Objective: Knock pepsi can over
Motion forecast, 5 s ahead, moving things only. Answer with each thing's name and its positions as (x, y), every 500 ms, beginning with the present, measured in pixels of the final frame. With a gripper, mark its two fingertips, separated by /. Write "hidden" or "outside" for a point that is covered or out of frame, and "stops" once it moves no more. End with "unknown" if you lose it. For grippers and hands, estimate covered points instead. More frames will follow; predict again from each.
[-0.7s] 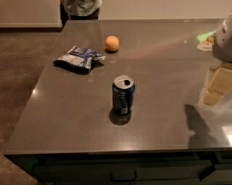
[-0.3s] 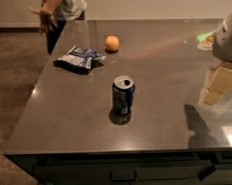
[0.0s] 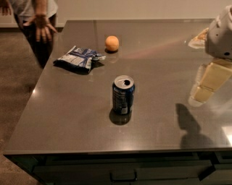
blue pepsi can: (123, 95) (123, 95) (123, 95) (123, 95) (123, 95) (123, 95) (123, 95) (123, 95) (123, 94) (123, 94) (127, 88)
robot gripper: (193, 104)/(189, 45) (160, 108)/(161, 49) (131, 113)/(138, 54) (112, 116)/(123, 60) (104, 115)/(118, 61) (105, 113)/(119, 63) (105, 111)/(120, 64) (109, 108)/(121, 69) (113, 106)/(122, 75) (116, 103)/(123, 78) (120, 96)/(127, 72)

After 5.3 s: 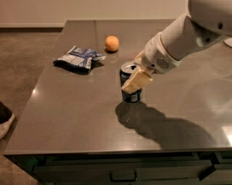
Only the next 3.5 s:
blue pepsi can: (131, 82) (137, 75) (142, 71) (148, 71) (152, 72) (152, 74) (151, 74) (146, 80)
robot gripper: (123, 90)/(130, 66) (130, 82)/(136, 60) (137, 78)/(141, 57) (143, 79)/(146, 58) (149, 81)/(150, 60) (149, 83)/(151, 61) (149, 83)/(150, 63) (149, 90)/(150, 58)

